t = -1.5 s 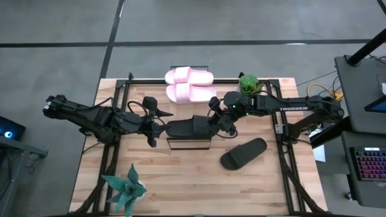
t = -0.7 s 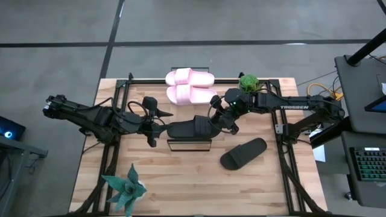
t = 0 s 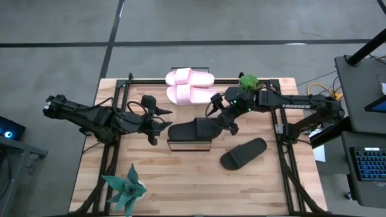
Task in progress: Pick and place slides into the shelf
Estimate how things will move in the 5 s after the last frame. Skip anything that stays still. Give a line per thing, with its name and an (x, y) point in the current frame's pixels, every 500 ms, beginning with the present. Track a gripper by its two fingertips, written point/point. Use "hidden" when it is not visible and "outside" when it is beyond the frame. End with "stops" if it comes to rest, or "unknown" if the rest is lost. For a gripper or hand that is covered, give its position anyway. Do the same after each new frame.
black slide sandal: (243, 154) (243, 154) (243, 154) (243, 154) (243, 154) (243, 154) (243, 154) (242, 154) (231, 148) (221, 163) (215, 181)
robot's left gripper: (172, 112)/(172, 121) (171, 113)/(171, 122) (169, 121)/(168, 130) (167, 125)/(165, 134) (166, 125)/(165, 134) (166, 125)/(165, 134) (166, 125)/(165, 134) (166, 125)/(165, 134) (166, 125)/(165, 134) (172, 138)/(167, 147) (180, 151)/(175, 158)
robot's right gripper: (212, 126)/(206, 117) (213, 120)/(210, 109) (225, 120)/(227, 111) (236, 137)/(239, 129) (243, 148)/(248, 141) (241, 150)/(247, 145) (239, 158)/(243, 153) (240, 155)/(240, 155) (232, 158)/(232, 157) (230, 179)/(230, 179) (223, 189)/(222, 189)

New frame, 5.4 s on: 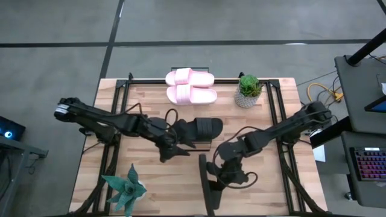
black slide sandal: (210, 189) (211, 190) (211, 191) (210, 190) (209, 187) (210, 187) (209, 186) (209, 184) (205, 182) (204, 175) (204, 166)
robot's left gripper: (194, 148)/(190, 155) (198, 151)/(193, 157) (204, 156)/(198, 161) (202, 163)/(195, 169) (206, 156)/(200, 162) (207, 156)/(200, 161) (205, 157)/(200, 162) (201, 158)/(199, 160) (195, 155)/(193, 157) (189, 150)/(187, 152) (185, 144)/(184, 146)
robot's right gripper: (218, 192)/(218, 192) (219, 194)/(219, 194) (220, 194)/(220, 194) (219, 191)/(218, 191) (218, 190)/(218, 190) (218, 189)/(218, 189) (217, 188)/(217, 188) (217, 186)/(216, 186) (215, 181)/(212, 179) (212, 172)/(205, 167) (217, 158)/(212, 150)

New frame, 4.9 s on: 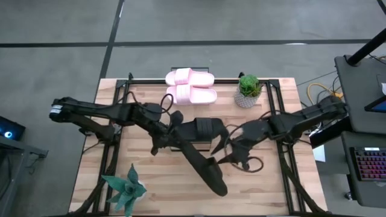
black slide sandal: (204, 169) (206, 155) (201, 146) (203, 138) (205, 136) (206, 137) (209, 139) (211, 142) (211, 142) (204, 136) (200, 121)
robot's left gripper: (186, 145)/(184, 147) (185, 136)/(184, 138) (177, 129)/(176, 131) (181, 124)/(180, 126) (181, 123)/(181, 125) (181, 123)/(181, 125) (182, 126)/(181, 128) (188, 128)/(187, 130) (189, 127)/(188, 131) (177, 120)/(174, 131) (162, 119)/(160, 129)
robot's right gripper: (216, 163)/(210, 155) (215, 147)/(212, 138) (223, 154)/(220, 146) (222, 153)/(220, 144) (223, 148)/(221, 139) (226, 152)/(224, 143) (227, 149)/(226, 141) (227, 149)/(225, 141) (223, 148)/(223, 147) (219, 136)/(219, 136) (212, 118)/(212, 118)

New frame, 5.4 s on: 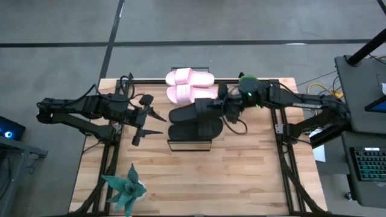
robot's right gripper: (207, 106)/(207, 106) (201, 99)/(201, 99) (204, 103)/(204, 103) (204, 102)/(204, 102) (206, 103)/(205, 103) (206, 103)/(205, 102) (206, 101)/(202, 96) (209, 96)/(207, 90) (215, 98)/(214, 93) (222, 108)/(221, 107) (216, 110)/(216, 110)

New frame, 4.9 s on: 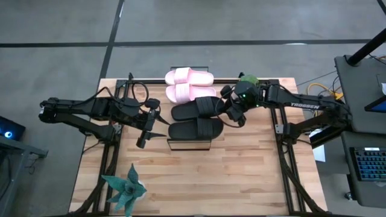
robot's left gripper: (170, 125)/(166, 134) (170, 125)/(166, 134) (169, 125)/(166, 135) (169, 125)/(166, 135) (169, 125)/(166, 135) (169, 125)/(166, 135) (170, 125)/(166, 135) (170, 125)/(166, 135) (178, 100)/(178, 107) (187, 97)/(187, 97) (187, 99)/(187, 99)
robot's right gripper: (218, 111)/(218, 111) (212, 112)/(211, 112) (210, 112)/(210, 112) (209, 112)/(209, 112) (214, 110)/(212, 106) (212, 103)/(210, 98) (199, 104)/(199, 104) (200, 100)/(200, 100) (210, 94)/(210, 94) (211, 96)/(211, 96) (211, 97)/(211, 97)

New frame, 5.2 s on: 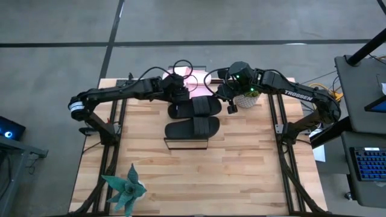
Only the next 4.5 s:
robot's left gripper: (187, 100)/(187, 100) (187, 102)/(187, 102) (187, 100)/(187, 100) (187, 104)/(187, 104) (187, 105)/(187, 105) (184, 101)/(184, 101) (173, 90)/(173, 94) (169, 88)/(169, 92) (170, 89)/(170, 93) (166, 89)/(167, 93)

